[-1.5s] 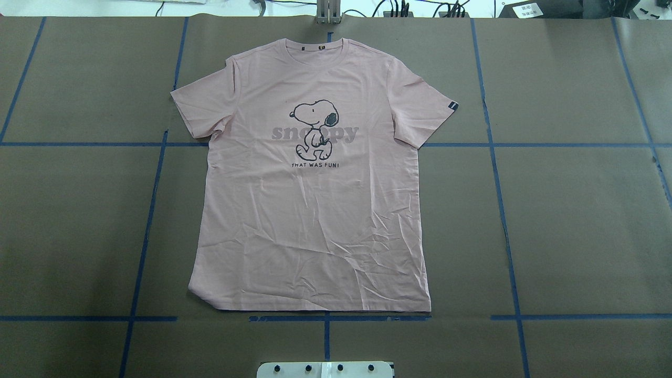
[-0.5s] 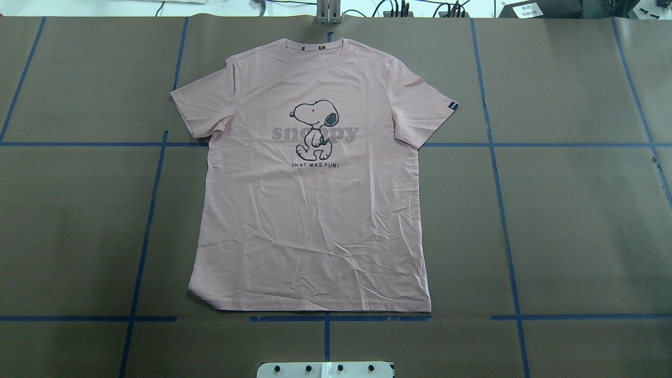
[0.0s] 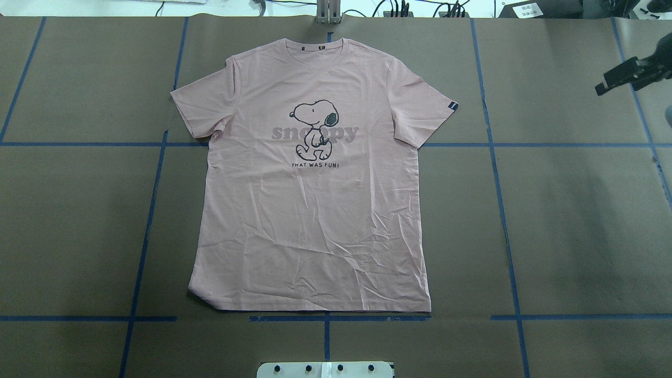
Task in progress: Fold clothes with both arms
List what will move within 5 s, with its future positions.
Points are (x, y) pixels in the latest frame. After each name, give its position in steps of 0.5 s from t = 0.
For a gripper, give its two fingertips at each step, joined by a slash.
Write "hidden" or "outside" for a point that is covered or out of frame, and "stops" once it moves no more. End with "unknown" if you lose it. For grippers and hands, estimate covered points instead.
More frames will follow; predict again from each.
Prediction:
robot's left gripper: outside outside/(16, 83) (2, 47)/(39, 58) (34, 51)/(72, 59) stops
robot's right gripper: (598, 92)/(632, 88) (541, 68)/(573, 65) (487, 80)/(520, 78) (452, 100)/(485, 96) (441, 103)/(471, 100) (446, 107)/(461, 105) (449, 108)/(457, 107) (446, 102)/(447, 102) (409, 82)/(410, 82) (373, 77)/(374, 76) (361, 81)/(362, 81)

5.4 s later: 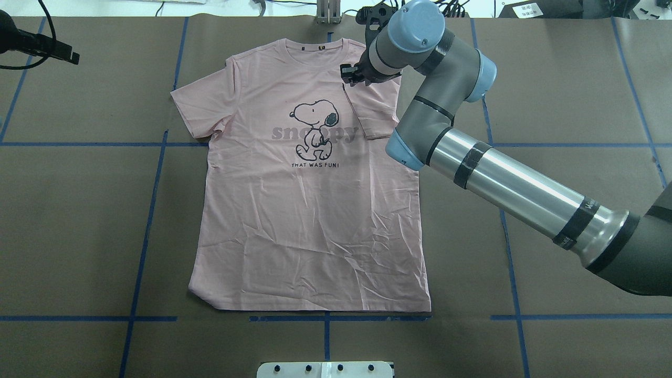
robot's left gripper: (39, 51)/(78, 60) (95, 67)/(133, 70) (142, 83)/(178, 84) (156, 89)/(190, 91) (162, 92)/(195, 93) (166, 93)/(194, 94) (182, 92)/(183, 93) (199, 84)/(200, 84) (249, 101)/(249, 101) (274, 96)/(275, 96) (271, 94)/(290, 90)
robot's right gripper: (351, 82)/(364, 82) (342, 84)/(378, 85) (381, 90)/(419, 93) (409, 83)/(447, 86) (413, 81)/(450, 84) (412, 81)/(449, 84) (412, 81)/(448, 84) (412, 83)/(449, 86) (413, 85)/(450, 88) (414, 88)/(451, 91) (416, 90)/(452, 93)

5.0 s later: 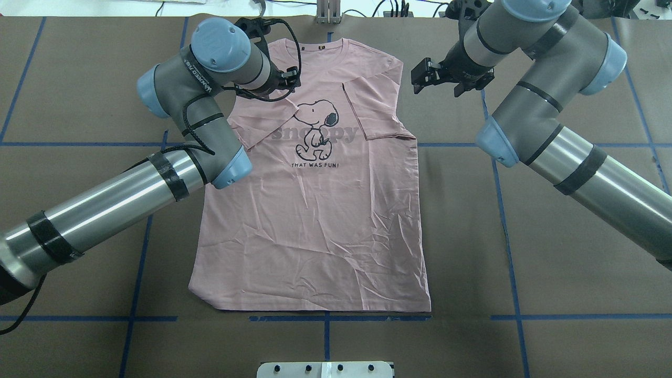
robot's left gripper: (271, 94)/(292, 89) (253, 105)/(289, 97) (206, 156)/(247, 153) (177, 178)/(218, 177) (176, 179)/(218, 177) (176, 179)/(217, 178) (175, 180)/(216, 178) (174, 180)/(216, 179) (174, 180)/(216, 179) (174, 180)/(215, 179) (174, 186)/(215, 184)
robot's right gripper: (416, 91)/(452, 93) (427, 119)/(464, 122) (436, 200)/(475, 206) (415, 274)/(456, 279) (407, 302)/(447, 304) (408, 294)/(448, 297) (405, 289)/(445, 292) (406, 291)/(442, 294) (412, 294)/(437, 296) (422, 294)/(425, 294) (421, 289)/(422, 289)

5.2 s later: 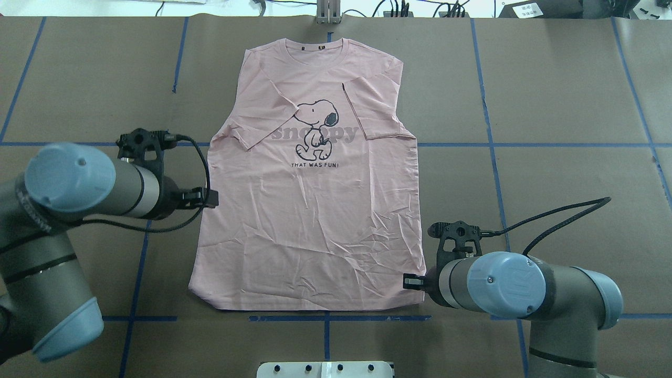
pink Snoopy T-shirt: (314, 183) (313, 182) (313, 181) (313, 181) (313, 181) (313, 181) (312, 188) (311, 205) (317, 236) (315, 216) (315, 179)
robot's left gripper: (172, 204)/(214, 201) (175, 272)/(217, 265) (176, 286)/(218, 279) (180, 290)/(217, 283) (190, 291)/(213, 287) (202, 289)/(204, 288) (201, 289)/(202, 289) (196, 313)/(198, 313) (191, 332)/(193, 332) (195, 301)/(196, 301) (189, 219)/(191, 219)
robot's right gripper: (421, 284)/(421, 285) (420, 275)/(420, 275) (419, 272)/(419, 272) (415, 268)/(415, 268) (415, 268)/(415, 268) (415, 267)/(415, 267) (419, 265)/(420, 265) (434, 299)/(435, 299) (453, 340)/(454, 340) (431, 276)/(431, 276) (425, 191)/(425, 191)

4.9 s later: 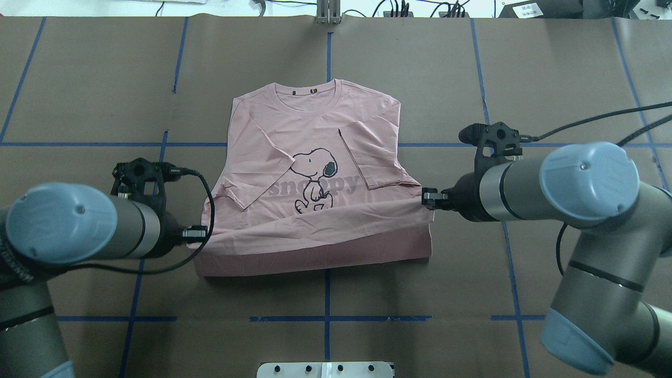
pink Snoopy T-shirt: (316, 183) (312, 167) (311, 157) (311, 153) stops
robot's left gripper: (190, 239)/(191, 239) (199, 158)/(200, 158) (198, 126)/(199, 126) (197, 118)/(199, 118) (197, 116)/(198, 116) (207, 109)/(209, 109) (199, 109)/(218, 108) (198, 109)/(235, 107) (205, 112)/(243, 108) (213, 116)/(251, 109) (213, 116)/(251, 109)
robot's right gripper: (430, 206)/(430, 206) (414, 143)/(414, 143) (407, 102)/(407, 103) (408, 85)/(408, 86) (408, 84)/(408, 84) (404, 84)/(404, 85) (391, 88)/(412, 94) (395, 109)/(430, 119) (398, 164)/(436, 171) (400, 194)/(437, 198) (401, 197)/(437, 200)

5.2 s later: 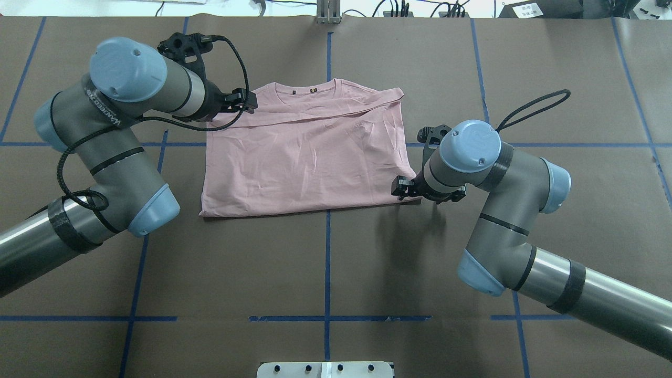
pink Snoopy T-shirt: (310, 150) (310, 150) (311, 151) (330, 173) (371, 223) (380, 243) stops
robot's left gripper: (213, 116)/(251, 109) (213, 117)/(251, 110) (213, 117)/(251, 110) (215, 116)/(253, 109) (219, 119)/(258, 112) (226, 135)/(265, 127) (242, 202)/(282, 187) (248, 247)/(285, 230) (239, 246)/(273, 231) (242, 245)/(270, 232) (252, 241)/(259, 238)
robot's right gripper: (401, 196)/(435, 200) (408, 198)/(423, 199) (414, 198)/(415, 198) (437, 227)/(438, 227) (460, 343)/(462, 343) (439, 377)/outside (405, 301)/(455, 309) (398, 262)/(447, 273) (394, 258)/(444, 270) stops

